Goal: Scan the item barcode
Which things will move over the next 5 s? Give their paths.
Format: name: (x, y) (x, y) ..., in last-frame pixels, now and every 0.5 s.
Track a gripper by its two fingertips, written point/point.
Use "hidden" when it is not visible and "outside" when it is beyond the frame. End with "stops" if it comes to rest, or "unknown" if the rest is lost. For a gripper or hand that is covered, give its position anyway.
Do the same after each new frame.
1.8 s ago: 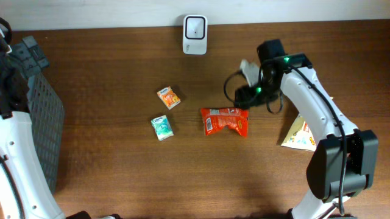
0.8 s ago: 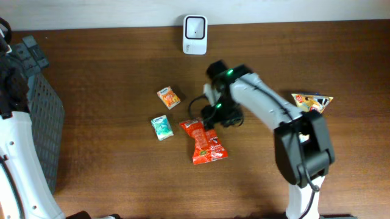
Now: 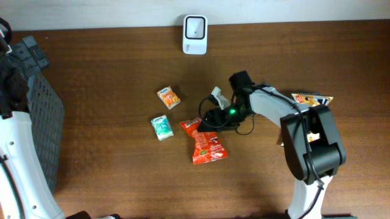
red snack bag: (205, 141) (209, 137) (220, 131) (218, 139) (210, 142) (208, 143) (206, 143) (206, 141) (210, 129) (212, 128) (213, 116)
robot's right gripper: (198, 131)/(211, 130) (205, 131)/(205, 131) (226, 116)/(226, 116) (219, 128)/(220, 128) (209, 130)/(225, 124) (207, 135)/(222, 126) (195, 146)/(203, 134) (198, 137)/(201, 135) (198, 122)/(206, 119) (203, 129)/(204, 129) (208, 120)/(209, 120)

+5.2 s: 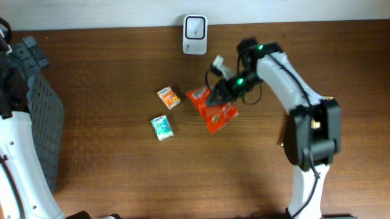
red snack bag: (213, 108) (219, 84) (219, 71) (224, 18) (216, 13) (208, 16) (209, 16) (211, 16) (238, 27) (268, 88) (290, 115)
robot's right gripper: (207, 99)/(208, 99) (213, 79)/(214, 79) (213, 64)/(214, 64) (216, 4)/(218, 3) (211, 10)/(211, 10) (203, 13)/(203, 12) (208, 11)/(208, 11) (207, 13)/(207, 13) (234, 19)/(234, 18) (265, 87)/(265, 87) (287, 102)/(299, 104)

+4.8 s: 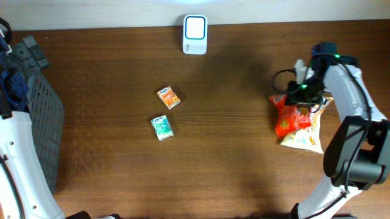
orange tissue pack: (169, 97) (169, 97) (169, 97) (171, 95) (172, 94) (172, 93) (173, 93) (173, 92) hidden (179, 86) (179, 86)
robot's right gripper: (285, 103)/(293, 104) (276, 67)/(294, 70) (154, 95)/(167, 83) (153, 112)/(166, 102) (187, 87)/(201, 87) (173, 92)/(181, 96) (177, 91)/(188, 92) (193, 80)/(201, 79) (152, 106)/(156, 103) (173, 103)/(178, 101) (182, 81)/(195, 76)

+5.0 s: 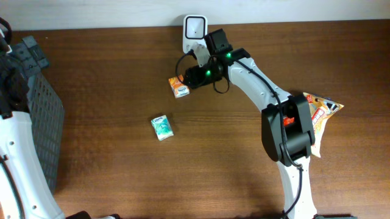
orange tissue pack: (179, 86) (179, 86) (178, 90) (186, 68) (184, 59) (181, 55) hidden hidden hidden hidden (257, 64)
robot's right gripper: (182, 81)/(195, 76) (178, 82)/(186, 78) (181, 87)/(181, 87) (192, 64)/(192, 64) (194, 38)/(194, 38) (185, 62)/(185, 62) outside (195, 15)/(195, 15) (195, 20)/(195, 20) (195, 36)/(195, 36) (264, 60)/(264, 60)

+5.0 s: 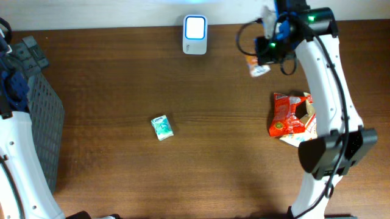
orange tissue pack: (257, 64) (286, 86) stops
teal tissue pack: (162, 128) (162, 128) (162, 128) (162, 128) (163, 129) (162, 130) (173, 116) (193, 88) (214, 60) hidden hidden
robot's right gripper: (264, 60)/(264, 60) (285, 86)/(302, 91) (203, 85)/(219, 82) (157, 127)/(170, 119) (163, 127)/(167, 125) (163, 129)/(163, 129) (177, 96)/(177, 96) (223, 57)/(223, 57) (218, 58)/(218, 58) outside (204, 12)/(205, 12)

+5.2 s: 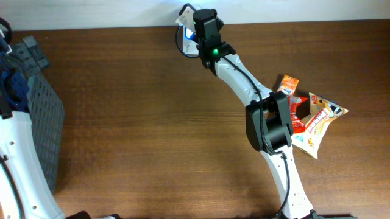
teal tissue pack: hidden hidden hidden (263, 69) (288, 93) (308, 113) (308, 113) (308, 113) hidden (308, 113) (308, 113)
robot's right gripper: (203, 17)/(203, 16) (201, 18)/(201, 18) (193, 25)/(193, 25) (272, 69)/(273, 69) (305, 101)/(317, 105) (285, 78)/(313, 82) (261, 90)/(293, 79) (260, 76)/(292, 65) (287, 92)/(326, 81) (272, 132)/(306, 123) (269, 136)/(301, 128)

